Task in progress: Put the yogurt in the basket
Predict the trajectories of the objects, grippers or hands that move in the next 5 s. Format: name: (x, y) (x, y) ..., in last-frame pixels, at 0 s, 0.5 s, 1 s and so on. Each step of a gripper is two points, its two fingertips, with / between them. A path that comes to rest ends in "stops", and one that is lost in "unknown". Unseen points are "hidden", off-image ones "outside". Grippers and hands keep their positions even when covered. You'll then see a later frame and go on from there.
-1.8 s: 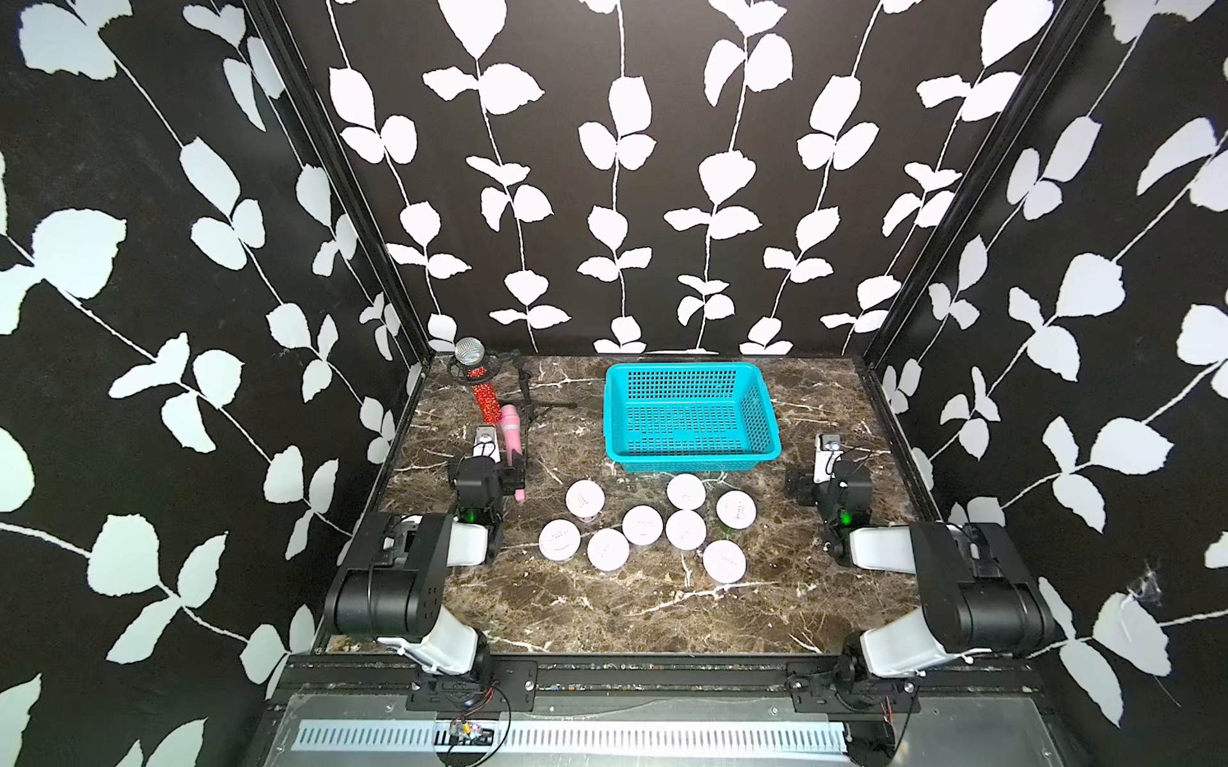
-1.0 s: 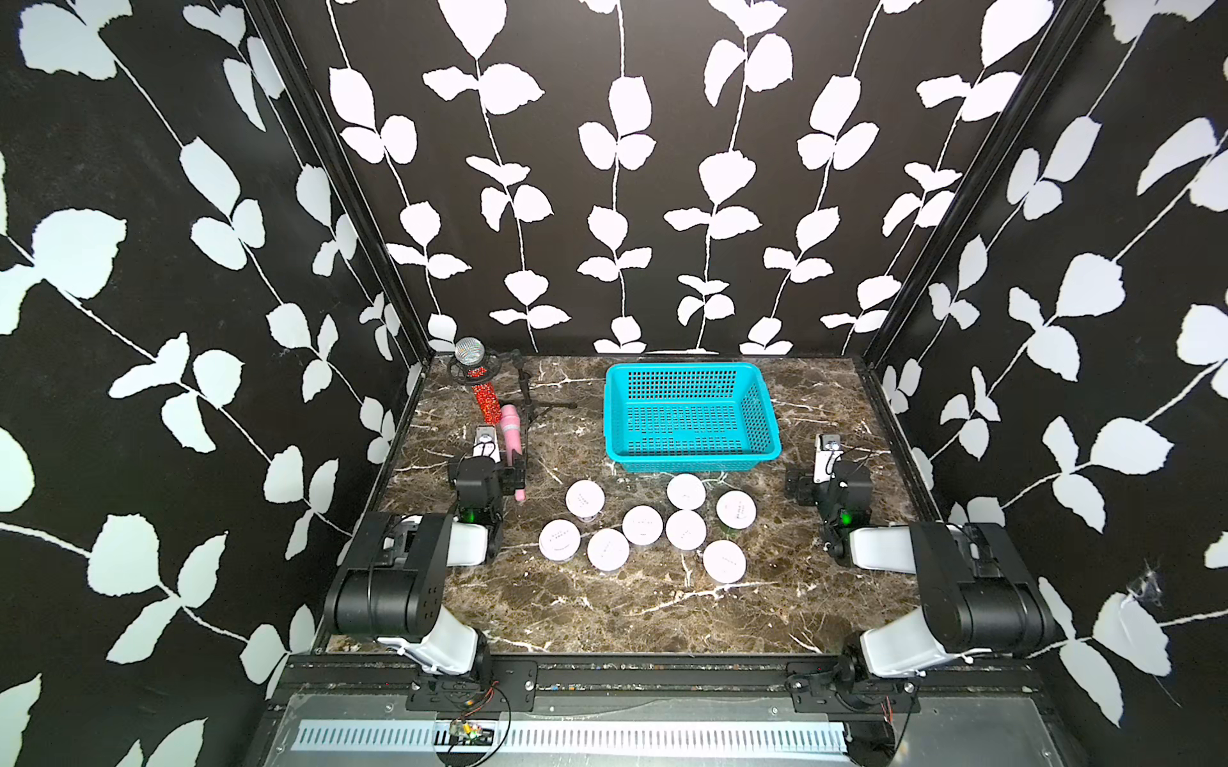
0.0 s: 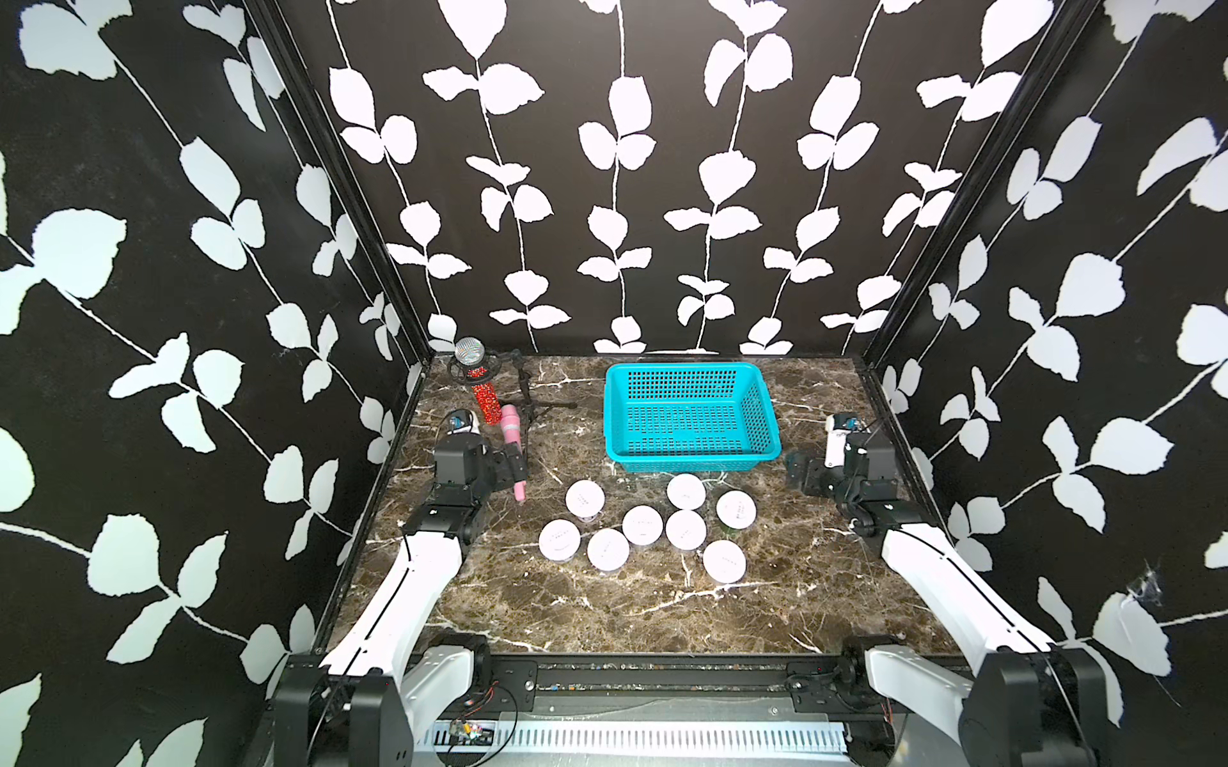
robot's left gripper: (472, 462)/(518, 449) (550, 467)/(590, 469) (570, 478)/(611, 492) (566, 482)/(607, 497) (566, 487)/(604, 501) (567, 497)/(600, 507) (564, 493)/(599, 505) (565, 490)/(601, 502) stops
robot's right gripper: (786, 457)/(832, 463) (757, 469)/(801, 469) stops

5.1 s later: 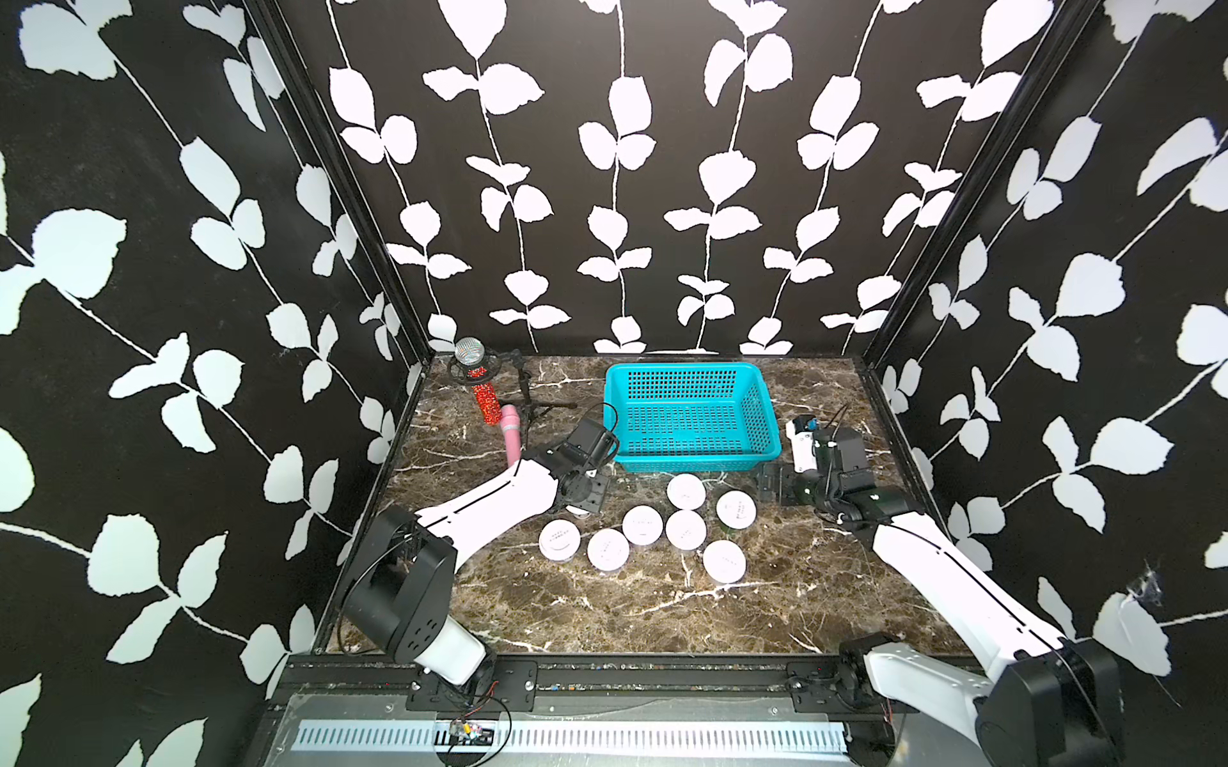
white-lidded yogurt cup: (583, 499) (582, 489) (584, 456) (611, 413) (630, 412) (634, 426) (635, 437) stops
robot's left gripper: (570, 487)/(596, 495) (562, 479)/(588, 486) (559, 440)/(586, 447) (599, 388)/(625, 396) (624, 396)/(648, 405) (627, 415)/(649, 424) (629, 420)/(652, 430) (627, 433)/(651, 444) (625, 431)/(655, 445) (596, 413)/(631, 420) (558, 440)/(595, 443)
robot's right gripper: (752, 474)/(795, 475) (752, 474)/(795, 474) (752, 474)/(795, 475) (754, 474)/(798, 474) (756, 475)/(800, 474) (757, 475)/(801, 474) (756, 475)/(800, 475) (756, 476)/(799, 475) (752, 478)/(795, 477) (726, 490)/(767, 480) (684, 495)/(717, 479)

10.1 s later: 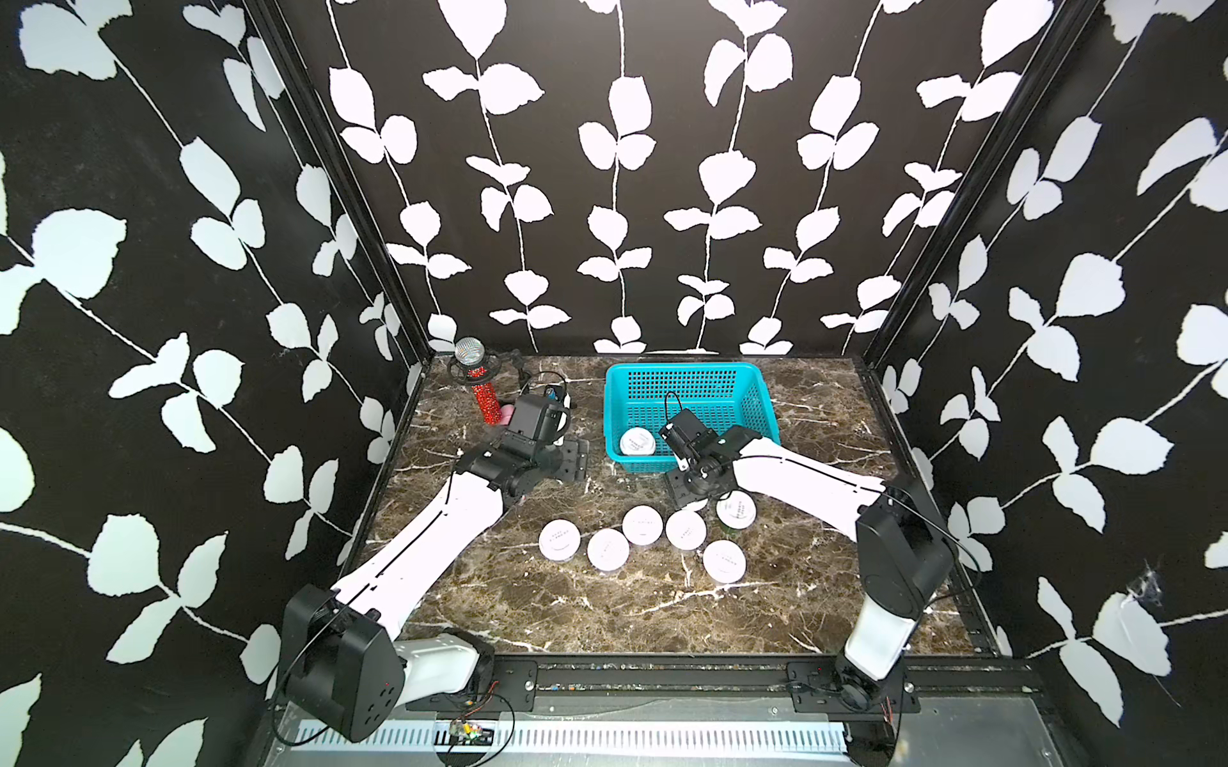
white-lidded yogurt cup: (691, 495) (689, 493) (689, 487) (682, 484) (678, 464) (676, 427) (679, 420) (679, 428) (678, 437) stops
robot's right gripper: (674, 495)/(701, 486) (676, 494)/(702, 486) (678, 486)/(704, 478) (675, 485)/(701, 477) (664, 474)/(689, 467) (668, 425)/(691, 422) (669, 416)/(694, 411) (666, 424)/(690, 417) (662, 436)/(686, 427) stops

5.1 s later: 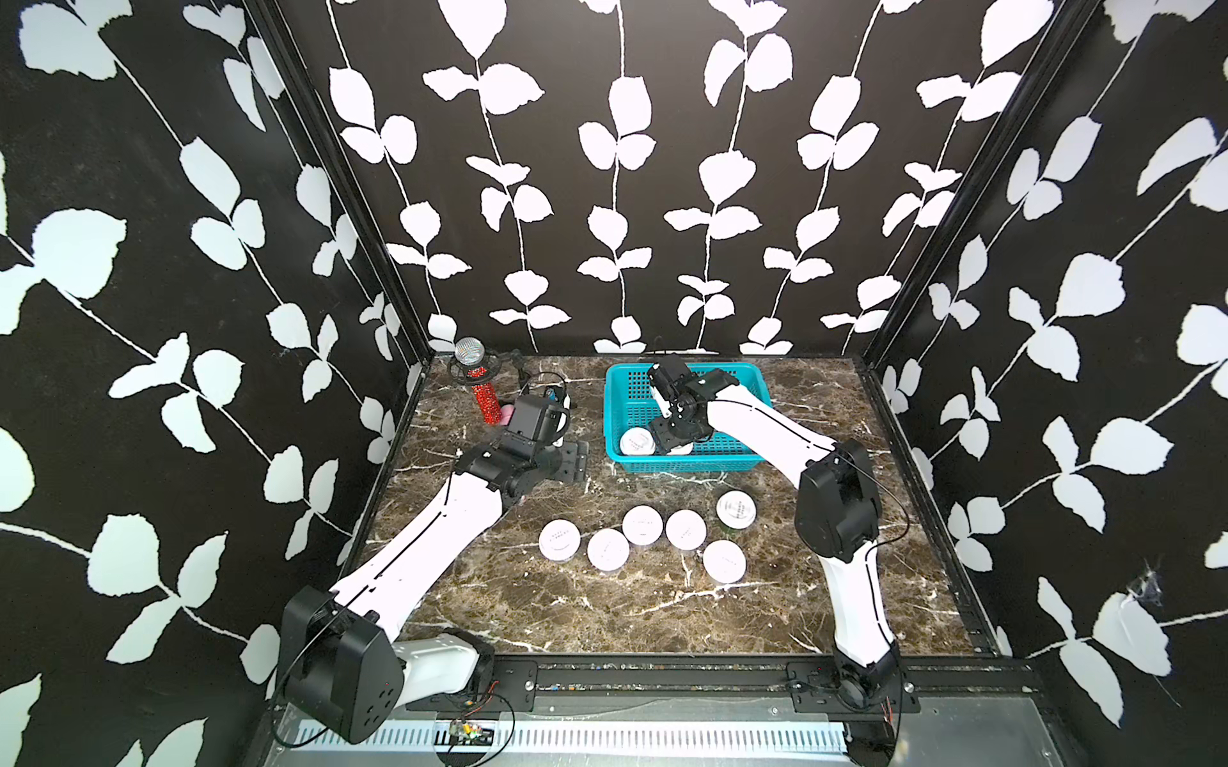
white-lidded yogurt cup: (560, 541) (560, 541) (560, 541) (560, 541) (560, 541) (560, 541) (560, 541) (560, 541) (560, 541) (560, 541) (560, 505)
robot's left gripper: (544, 449)/(583, 454) (543, 451)/(583, 457) (548, 482)/(590, 489) (536, 515)/(583, 521) (537, 526)/(582, 531) (539, 530)/(580, 535) (542, 533)/(580, 539) (543, 536)/(577, 542) (544, 537)/(574, 542) (541, 535)/(569, 540) (537, 491)/(566, 498)
robot's right gripper: (659, 444)/(686, 434) (660, 445)/(690, 435) (670, 438)/(703, 430) (674, 446)/(707, 438) (673, 447)/(707, 440) (673, 448)/(707, 440) (673, 448)/(707, 440) (674, 448)/(707, 440) (674, 447)/(708, 440) (677, 443)/(711, 436) (685, 446)/(719, 439)

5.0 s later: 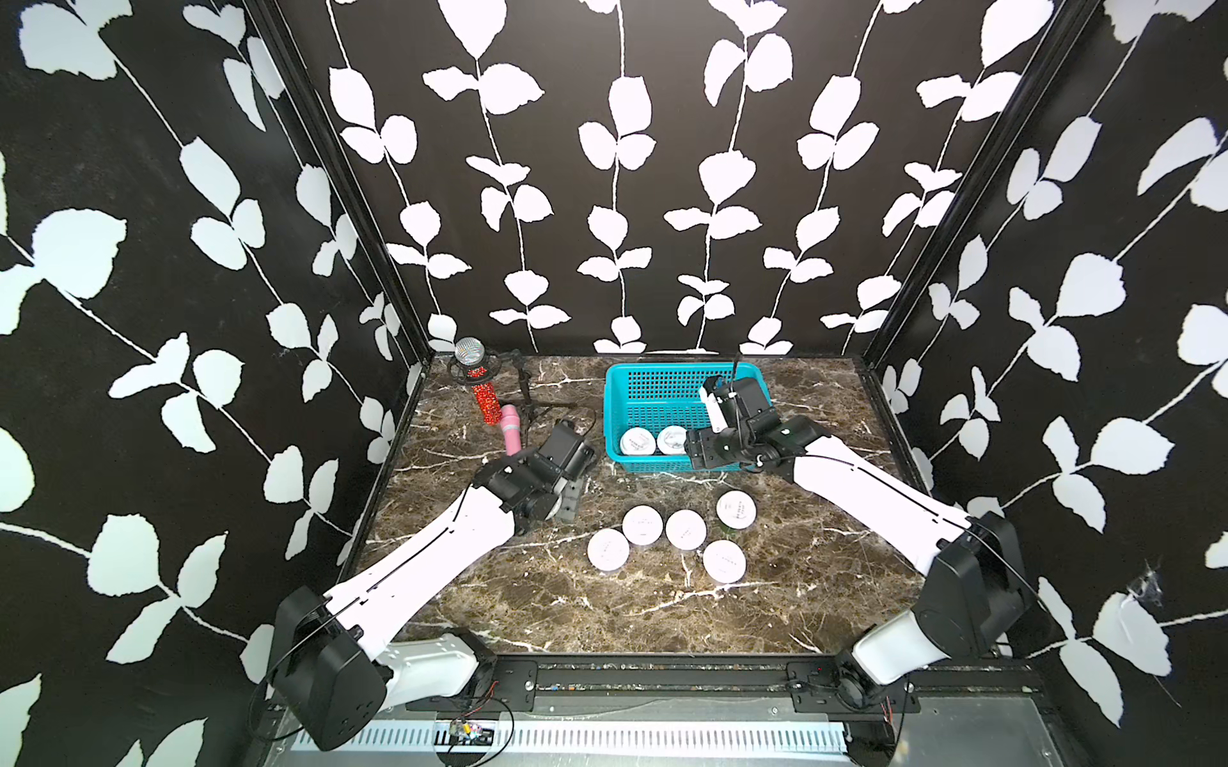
white-lidded yogurt cup: (560, 502) (585, 448) (638, 406) (673, 397) (681, 399) (684, 402) (687, 408) (693, 417) (698, 432) (698, 443) (696, 447)
robot's left gripper: (537, 486)/(566, 492) (565, 428)/(594, 437) (635, 391)/(662, 402) (666, 388)/(691, 399) (669, 388)/(694, 399) (671, 391)/(696, 402) (673, 395)/(698, 406) (682, 405)/(706, 416) (686, 423)/(709, 435) (690, 431)/(711, 445) (687, 440)/(708, 455)
robot's right gripper: (686, 446)/(720, 439) (727, 447)/(762, 445) (762, 455)/(797, 460) (776, 436)/(798, 443) (768, 412)/(782, 416) (763, 417)/(773, 420) (755, 429)/(763, 431) (749, 441)/(756, 443) stops

